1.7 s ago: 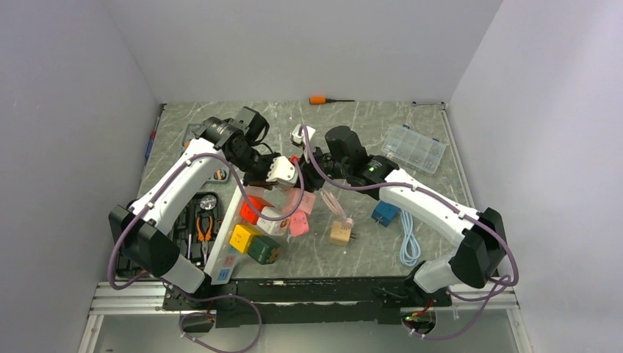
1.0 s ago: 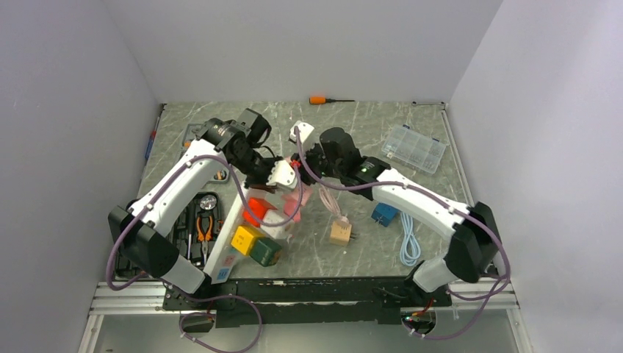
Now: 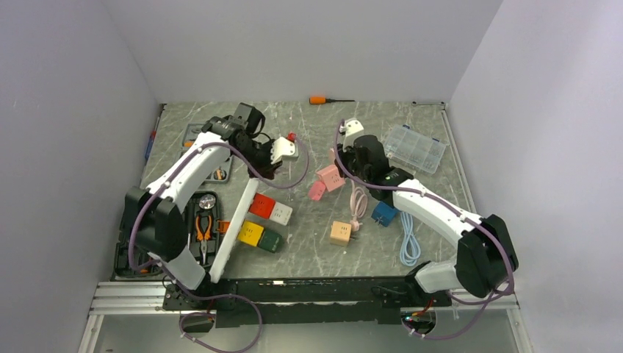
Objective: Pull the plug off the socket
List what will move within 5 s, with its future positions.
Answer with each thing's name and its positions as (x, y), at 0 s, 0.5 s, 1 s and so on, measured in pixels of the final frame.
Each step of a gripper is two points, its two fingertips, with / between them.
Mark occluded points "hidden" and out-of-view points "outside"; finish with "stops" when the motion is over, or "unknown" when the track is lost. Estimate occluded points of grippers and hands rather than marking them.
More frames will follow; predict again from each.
long white power strip: (235, 229) (239, 218) stops
yellow cube socket: (250, 233) (255, 223) stops
dark green cube socket: (270, 241) (274, 232) stops
flat pink plug adapter: (317, 191) (320, 195) (320, 197) (319, 195) (315, 186) (308, 188) (302, 192) (294, 187) (276, 185) (273, 183) (267, 181)
pink cube socket: (330, 177) (334, 182) (336, 185) (335, 181) (330, 172) (324, 173) (316, 176) (309, 173) (298, 175) (294, 172) (289, 171)
round pink socket with cord: (340, 158) (343, 160) (344, 162) (342, 157) (338, 147) (328, 149) (325, 154) (321, 152) (313, 166) (311, 162) (306, 160)
robot's left gripper: (274, 174)/(274, 178) (280, 164)/(281, 167) (271, 157)/(281, 170) (255, 124)/(270, 147) (290, 146)/(301, 164) (311, 154)/(322, 171) (314, 166)/(326, 183) (311, 166)/(319, 177) (304, 170)/(312, 182) (298, 166)/(307, 179) (290, 165)/(300, 178)
robot's right gripper: (336, 161)/(343, 158) (342, 166)/(350, 163) (343, 166)/(351, 163) (345, 164)/(354, 160) (339, 154)/(347, 150) (329, 153)/(336, 148) (321, 157)/(329, 151) (320, 154)/(329, 149) (307, 148)/(327, 137) (308, 149)/(317, 145) (299, 159)/(312, 154)

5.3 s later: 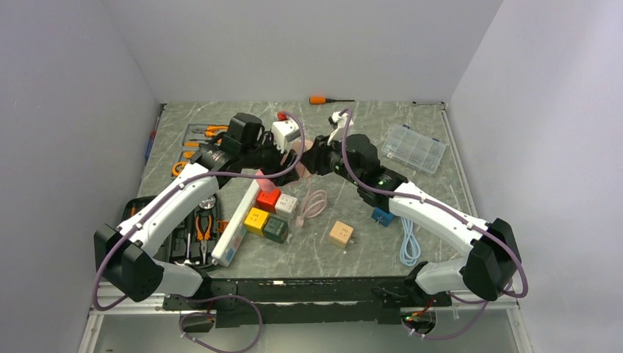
flat pink plug adapter: (265, 180) (259, 171) (251, 170) (261, 194) (275, 213) (289, 216) (297, 219) (298, 223) stops
pink cube socket: (286, 170) (282, 163) (277, 160) (286, 187) (297, 210) (307, 210) (311, 210) (311, 210) (312, 210) (312, 211) (315, 217)
round pink socket with cord: (305, 158) hidden hidden hidden (339, 159) stops
tan cube socket: (341, 233) (341, 233) (341, 233) (341, 233) (341, 233) (341, 233) (341, 233) hidden hidden (375, 226) (375, 226)
robot's left gripper: (288, 164)/(299, 177) (286, 159)/(297, 173) (279, 147)/(289, 164) (281, 178)/(289, 194) (299, 201)/(306, 215) (308, 212)/(317, 222) (290, 187)/(310, 193) (250, 151)/(271, 161) (222, 174)/(244, 194) (205, 190)/(227, 212) (191, 205)/(215, 225)
robot's right gripper: (299, 156)/(306, 154) (300, 151)/(308, 149) (335, 160)/(344, 158) (339, 152)/(346, 151) (336, 150)/(359, 150) (335, 186)/(356, 186) (331, 212)/(350, 211) (310, 239)/(325, 234) (348, 219)/(360, 220) (320, 176)/(335, 175) (306, 192)/(316, 189)

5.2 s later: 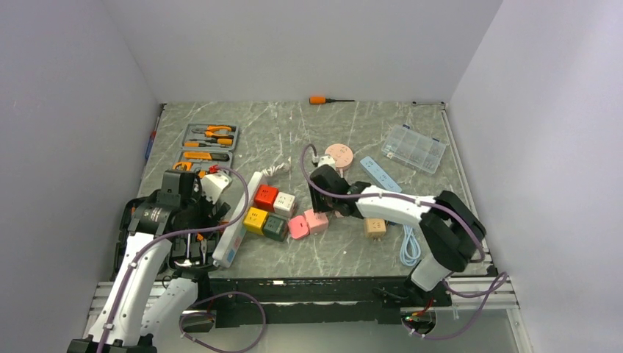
flat pink plug adapter: (298, 227) (298, 239) (298, 239) (298, 239) (298, 239) (298, 239) (297, 239) (295, 239) (293, 236) (293, 231) (301, 212)
pink cube socket: (316, 220) (317, 241) (317, 241) (317, 241) (317, 241) (317, 241) hidden hidden hidden hidden (315, 220)
robot's left gripper: (189, 206)/(213, 224) (186, 206)/(212, 222) (193, 207)/(217, 227) (196, 213)/(218, 233) (197, 215)/(218, 237) (197, 215)/(217, 237) (195, 216)/(215, 238) (194, 214)/(214, 237) (203, 208)/(221, 232) (225, 197)/(232, 230) (245, 190)/(248, 224)
robot's right gripper: (313, 204)/(322, 202) (317, 217)/(336, 213) (319, 200)/(346, 197) (310, 208)/(335, 200) (302, 225)/(325, 209) (306, 246)/(327, 228) (305, 254)/(323, 235) (303, 258)/(321, 237) (303, 254)/(317, 238) (305, 249)/(319, 233) (310, 231)/(324, 217)

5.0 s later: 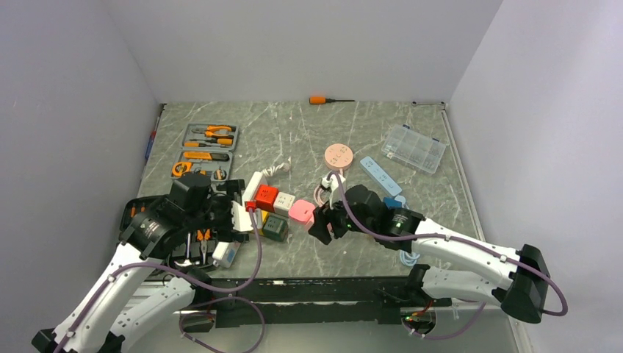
flat pink plug adapter: (301, 212) (292, 212) (281, 203) (272, 197) (267, 198) (266, 200) (265, 206) (261, 208) (255, 208) (250, 212) (248, 216)
pink cube socket: (315, 220) (308, 219) (297, 212) (287, 207) (284, 207) (281, 208) (279, 210) (279, 213) (282, 217) (298, 218) (321, 218)
robot's left gripper: (245, 190)/(248, 224) (251, 189)/(252, 223) (257, 183)/(257, 216) (260, 181)/(259, 214) (263, 185)/(260, 212) (264, 193)/(262, 212) (263, 201)/(263, 206) (257, 204)/(256, 209) (254, 203)/(253, 208) (250, 208)/(249, 213) (251, 212)/(250, 216)
robot's right gripper: (310, 231)/(324, 217) (302, 230)/(315, 216) (291, 224)/(303, 211) (282, 216)/(293, 205) (279, 218)/(290, 207) (272, 219)/(282, 208) (271, 220)/(279, 211) (267, 224)/(275, 217) (277, 228)/(285, 220) (294, 225)/(302, 217) (313, 222)/(326, 216)

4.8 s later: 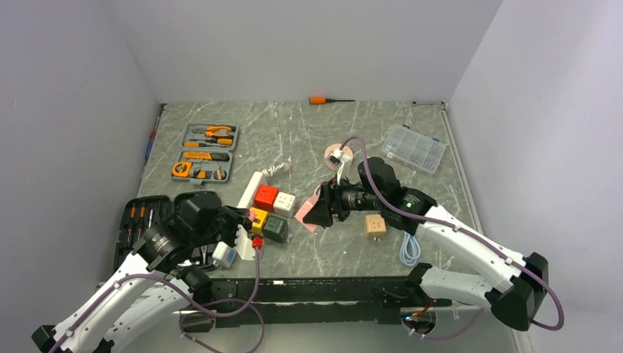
flat pink plug adapter: (248, 216) hidden hidden hidden hidden (344, 239) stops
pink cube socket: (310, 212) (343, 228) (358, 223) (360, 221) hidden (361, 215) (361, 215) (361, 215) (361, 215) (361, 215) hidden
tan cube socket: (375, 226) (376, 227) (384, 231) (388, 231) (388, 231) (388, 231) (388, 231) (388, 231) (388, 231) (388, 231) hidden
robot's left gripper: (248, 212)/(247, 217) (266, 211)/(265, 216) (298, 234)/(296, 239) (334, 247)/(331, 251) (356, 239)/(347, 253) (329, 191)/(321, 219) (236, 159)/(247, 189) (204, 196)/(223, 214) (200, 202)/(221, 221) stops
robot's right gripper: (305, 218)/(315, 211) (338, 229)/(355, 229) (351, 220)/(369, 223) (341, 180)/(369, 187) (361, 175)/(388, 185) (362, 169)/(389, 179) (347, 169)/(374, 176) (300, 192)/(326, 188) (302, 205)/(331, 200) (300, 208)/(328, 201) (279, 225)/(300, 211)

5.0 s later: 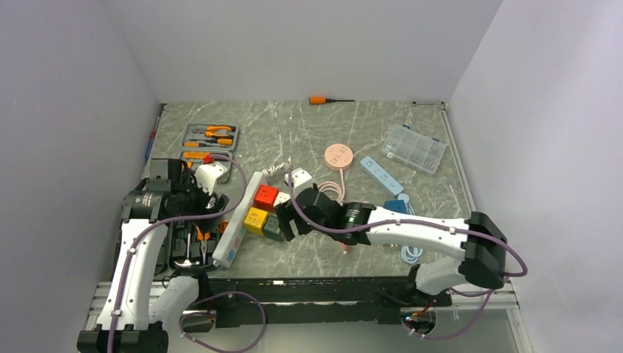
long white power strip: (239, 218) (239, 218) (239, 218) (239, 218) (239, 219) (252, 220) (254, 211) (256, 202) (254, 199) stops
red cube socket: (266, 197) hidden hidden (268, 196) (268, 195) (283, 199) hidden hidden hidden hidden hidden
white cube socket: (284, 204) hidden hidden (285, 203) (286, 203) (300, 208) (302, 209) (303, 211) stops
yellow cube socket: (256, 220) (256, 220) (256, 220) (256, 220) hidden hidden hidden (271, 206) stops
dark green cube socket: (274, 228) (274, 228) (274, 228) (274, 228) (274, 229) (286, 234) (287, 228) stops
robot's left gripper: (197, 202)/(220, 220) (179, 189)/(207, 207) (178, 190)/(206, 207) (177, 191)/(206, 207) (178, 192)/(207, 208) (188, 202)/(213, 216) (212, 193)/(233, 210) (224, 196)/(242, 215) (230, 197)/(247, 215) (231, 198)/(247, 213) (236, 202)/(242, 208)
robot's right gripper: (280, 225)/(302, 211) (250, 229)/(269, 210) (248, 230)/(267, 208) (251, 232)/(267, 211) (251, 230)/(263, 215) (264, 232)/(277, 218) (263, 219)/(278, 208) (266, 208)/(281, 199) (263, 210)/(278, 201) stops

